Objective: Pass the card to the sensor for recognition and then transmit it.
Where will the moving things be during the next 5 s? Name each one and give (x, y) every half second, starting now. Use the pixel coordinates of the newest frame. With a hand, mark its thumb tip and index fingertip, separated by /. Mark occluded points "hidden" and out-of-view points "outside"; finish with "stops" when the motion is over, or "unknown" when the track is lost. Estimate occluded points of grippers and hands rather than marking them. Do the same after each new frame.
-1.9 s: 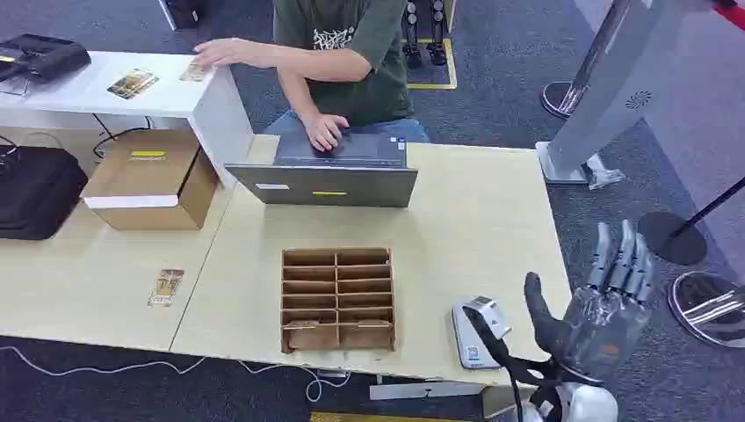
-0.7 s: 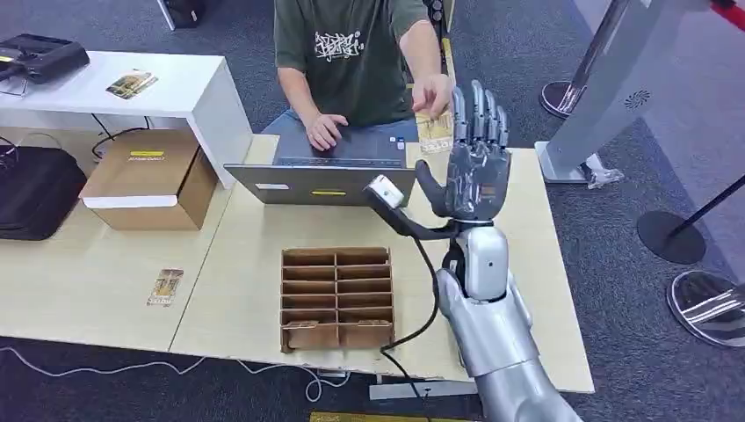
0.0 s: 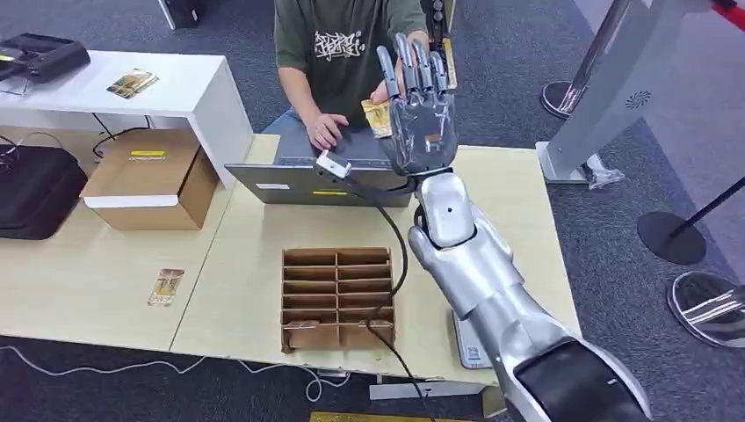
gold printed card: (380, 119) (390, 139) (398, 137) (405, 135) (414, 133) (440, 124) (505, 111) (564, 143) (560, 237) (532, 277) (516, 271)
robot hand: (385, 140)/(381, 48) (390, 153)/(393, 75) (398, 147)/(402, 93) (405, 142)/(410, 111) (411, 137)/(417, 122) (436, 126)/(447, 112) (507, 110)/(527, 96) (566, 140)/(586, 125) (560, 234)/(580, 222) (532, 275)/(550, 265) (514, 270)/(528, 259)
human hand on the right: (372, 99)/(388, 107) (383, 120)/(398, 125) (388, 122)/(402, 128) (394, 125)/(405, 131) (399, 126)/(410, 132) (408, 124)/(425, 125) (433, 134)/(452, 133) (436, 150)/(447, 158) (403, 142)/(402, 150) (399, 140)/(396, 148) (398, 140)/(395, 148)

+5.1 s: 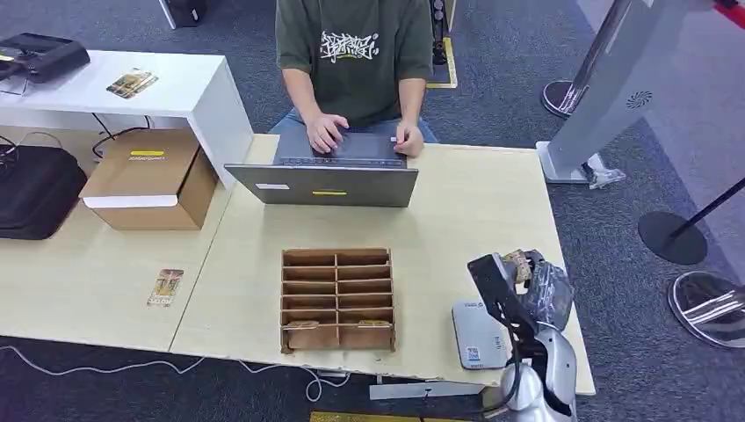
gold printed card: (513, 268) (510, 289) (506, 310) (507, 312) (507, 313) (511, 308) (518, 298) (524, 288) (547, 252) (532, 192) hidden
robot hand: (511, 267)/(524, 256) (507, 287)/(520, 277) (503, 308)/(516, 298) (503, 310)/(516, 301) (504, 312)/(516, 303) (508, 306)/(520, 298) (514, 297)/(527, 288) (520, 287)/(534, 279) (550, 250)/(568, 245) (525, 189)/(540, 181) (475, 131)/(468, 112)
human hand on the right: (398, 140)/(395, 148) (398, 140)/(395, 148) (398, 140)/(395, 148) (398, 140)/(395, 148) (398, 140)/(395, 148) (398, 140)/(395, 148) (398, 141)/(395, 149) (398, 141)/(395, 149) (400, 140)/(396, 147) (406, 131)/(399, 139) (424, 91)/(421, 105)

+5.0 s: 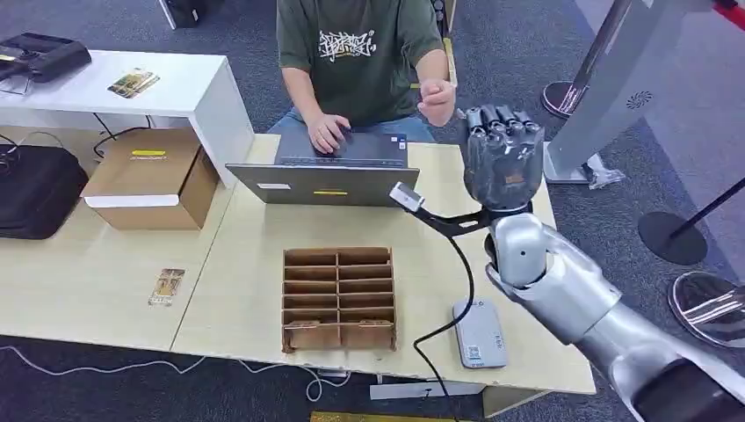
gold printed card: hidden hidden hidden hidden hidden hidden hidden (205, 44) (206, 56) (207, 65) (207, 65)
robot hand: (475, 131)/(468, 112) (420, 154)/(411, 139) (399, 149)/(387, 135) (402, 148)/(391, 134) (400, 147)/(389, 133) (400, 149)/(387, 123) (400, 150)/(385, 114) (406, 155)/(393, 108) (441, 171)/(444, 115) (480, 189)/(495, 127) (547, 262)/(566, 198)
human hand on the right: (424, 91)/(421, 105) (425, 126)/(442, 132) (407, 125)/(423, 135) (409, 124)/(424, 134) (402, 120)/(421, 132) (334, 91)/(343, 96) (267, 62)/(264, 59) (214, 41)/(202, 33) (217, 53)/(204, 47) (220, 61)/(209, 56) (221, 64)/(212, 57)

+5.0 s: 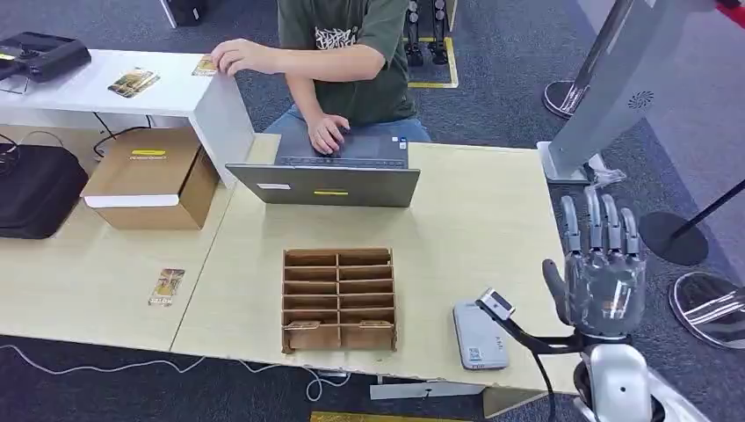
robot hand: (547, 262)/(566, 198) (505, 325)/(531, 259) (470, 339)/(502, 273) (447, 347)/(482, 281) (417, 337)/(440, 270) (384, 332)/(391, 261) (390, 340)/(400, 271) (393, 351)/(405, 282) (401, 362)/(414, 292) (389, 355)/(400, 285) (375, 350)/(380, 281)
human hand on the right: (221, 64)/(212, 57) (221, 64)/(211, 57) (224, 61)/(215, 53) (314, 102)/(313, 108) (403, 157)/(409, 167) stops

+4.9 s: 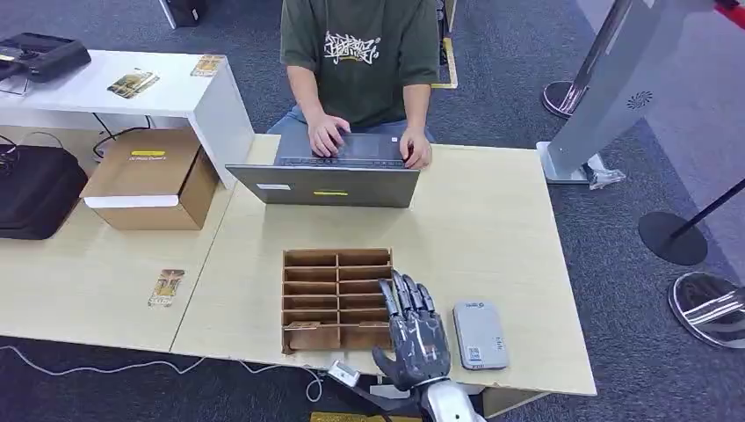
robot hand: (377, 351)/(383, 282) (369, 345)/(371, 278) (372, 340)/(369, 276) (375, 339)/(371, 275) (377, 338)/(372, 278) (378, 337)/(372, 281) (379, 336)/(371, 280) (380, 336)/(370, 280) (379, 334)/(372, 288) (378, 331)/(374, 301) (378, 329)/(376, 310)

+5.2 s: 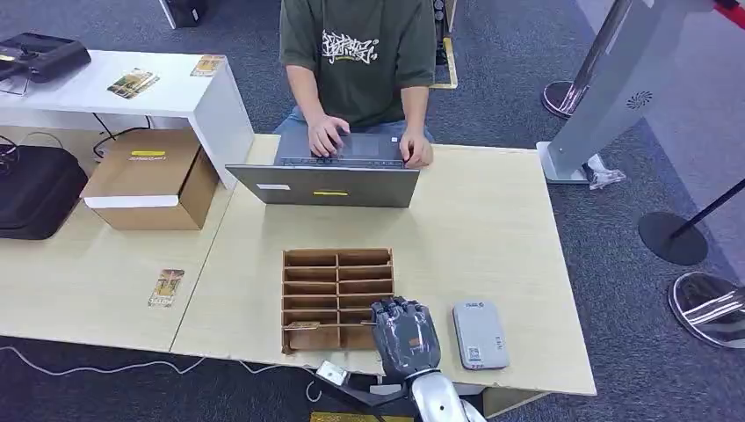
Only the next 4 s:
gold printed card: (375, 325) (396, 291) (498, 266) (588, 267) (632, 254) (558, 196) (484, 138) (431, 96) (402, 72)
robot hand: (378, 329)/(376, 310) (395, 297)/(399, 284) (499, 272)/(509, 263) (590, 276)/(604, 273) (637, 267)/(650, 262) (560, 205)/(572, 198) (483, 142)/(494, 134) (428, 98)/(435, 85) (403, 78)/(402, 63)
human hand on the right: (405, 157)/(409, 167) (405, 157)/(407, 167) (405, 157)/(407, 167) (406, 157)/(409, 167) (419, 133)/(424, 145) (437, 120)/(448, 128) (454, 107)/(473, 112) (415, 88)/(432, 81) (395, 51)/(409, 57)

